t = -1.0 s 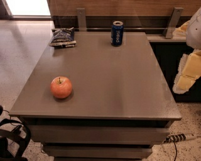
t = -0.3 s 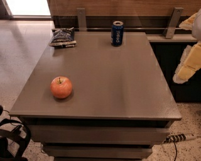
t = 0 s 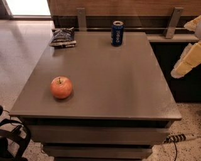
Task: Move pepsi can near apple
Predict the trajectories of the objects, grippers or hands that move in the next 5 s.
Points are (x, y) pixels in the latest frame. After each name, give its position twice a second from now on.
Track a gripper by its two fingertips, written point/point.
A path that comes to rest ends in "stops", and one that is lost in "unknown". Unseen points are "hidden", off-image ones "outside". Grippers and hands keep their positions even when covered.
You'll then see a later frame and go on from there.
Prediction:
robot gripper: (174, 75)/(185, 26) (165, 69)/(186, 31) (157, 55)/(185, 24) (150, 42)/(184, 15) (149, 39)/(181, 14) (136, 34)/(166, 14) (125, 35)/(152, 17) (117, 38)/(140, 21) (112, 40)/(133, 24) (111, 37)/(120, 28) (110, 35)/(114, 30)

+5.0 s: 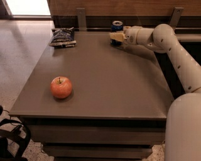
blue pepsi can: (117, 33) (116, 33) (116, 33) (117, 32) (119, 30) (121, 33) (116, 44) (109, 58) (103, 75) stops
robot gripper: (110, 35)/(114, 30) (110, 35)/(114, 30) (110, 35)/(113, 30) (111, 33)/(115, 27) (112, 32)/(117, 25) (114, 36)/(119, 28) (108, 47)/(113, 38) (101, 62)/(107, 52) (95, 79)/(101, 68) stops

